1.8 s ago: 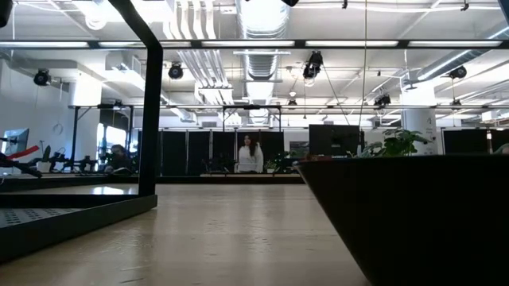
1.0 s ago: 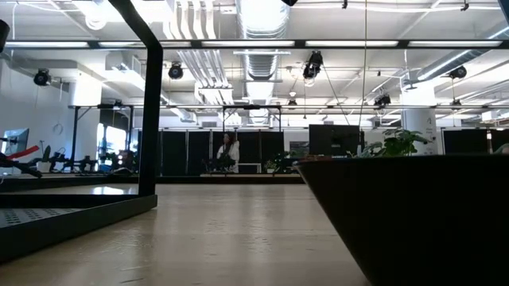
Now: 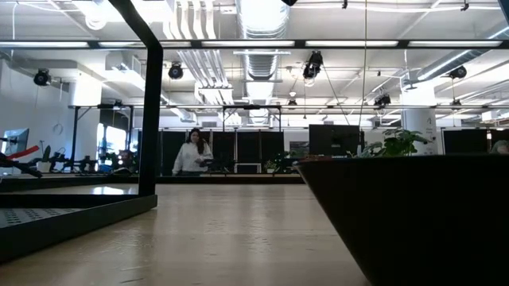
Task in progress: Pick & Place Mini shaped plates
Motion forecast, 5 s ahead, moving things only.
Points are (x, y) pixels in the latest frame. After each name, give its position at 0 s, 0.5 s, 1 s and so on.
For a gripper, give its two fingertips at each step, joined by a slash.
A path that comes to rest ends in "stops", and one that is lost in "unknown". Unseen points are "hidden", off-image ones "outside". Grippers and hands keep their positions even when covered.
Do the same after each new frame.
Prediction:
robot's left gripper: outside outside (60, 13)/(61, 3) outside outside outside outside outside stops
robot's right gripper: outside outside outside (296, 14)/(300, 19) (304, 56)/(309, 59) (308, 117)/(312, 119) (323, 157)/(327, 158) (322, 168)/(325, 169) (322, 182)/(325, 182) (324, 178)/(326, 178) (326, 182)/(326, 181)

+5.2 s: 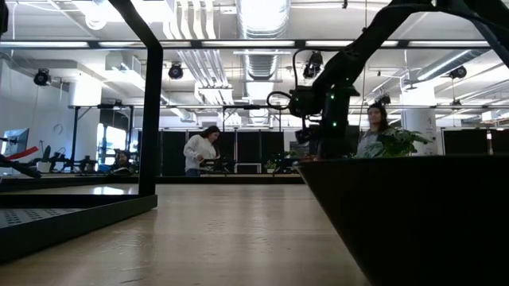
small black square dish: hidden hidden (295, 148) (247, 82) (229, 46) (221, 36) (221, 38) (221, 41) (217, 40) (213, 41) (191, 44)
robot's left gripper: outside outside outside outside outside (190, 22)/(190, 20) (211, 31)/(209, 28) (213, 39)/(212, 37) (212, 37)/(212, 37) (211, 36)/(211, 36) (200, 34)/(200, 34)
robot's right gripper: (325, 184)/(325, 183) (324, 185)/(324, 185) (296, 146)/(296, 146) (248, 77)/(248, 77) (234, 46)/(234, 46) (227, 32)/(227, 32) (229, 37)/(229, 37) (230, 38)/(230, 38) (230, 39)/(230, 39) (229, 35)/(227, 34) (234, 21)/(230, 22)

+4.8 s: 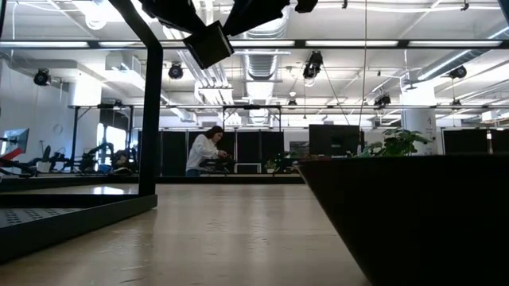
small black square dish: (209, 45) (165, 43) (90, 18) (22, 21) hidden hidden hidden hidden hidden hidden hidden
robot's left gripper: (209, 37)/(209, 37) (167, 32)/(167, 32) (93, 2)/(93, 2) outside outside outside outside outside outside outside outside
robot's right gripper: (231, 33)/(226, 32) outside outside outside outside outside outside outside outside outside outside

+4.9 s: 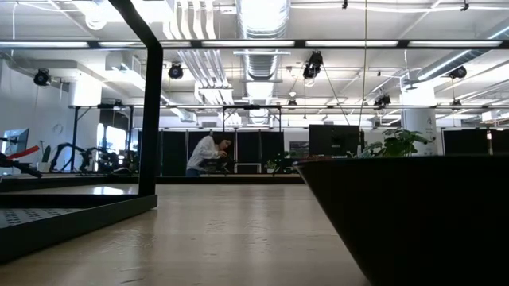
black flared dish: (420, 218) (420, 218) (420, 218) (420, 218) (420, 218) (422, 194) (425, 163) (442, 169) (381, 76) (286, 21) (235, 25)
robot's right gripper: outside outside outside (448, 22)/(433, 37) outside/(482, 142) (507, 180)/(478, 188) (507, 206)/(480, 213) (507, 215)/(507, 216) (382, 53)/(382, 53) (281, 15)/(281, 15) (256, 21)/(256, 21)

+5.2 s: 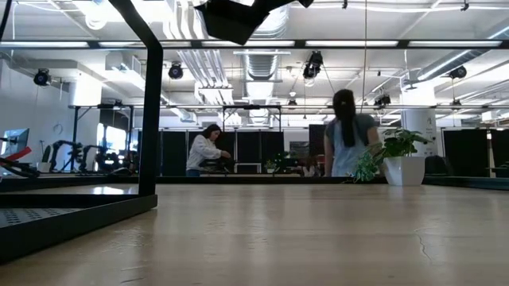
black flared dish: (231, 21) (227, 17) (225, 16) (149, 9) (73, 3) hidden hidden hidden hidden hidden hidden
robot's left gripper: outside (211, 9)/(217, 5) (215, 11)/(215, 11) (203, 11)/(203, 11) (114, 5)/(114, 5) outside outside outside outside outside outside
robot's right gripper: (252, 17)/(252, 17) (250, 13)/(250, 13) (250, 13)/(250, 13) outside outside outside stops

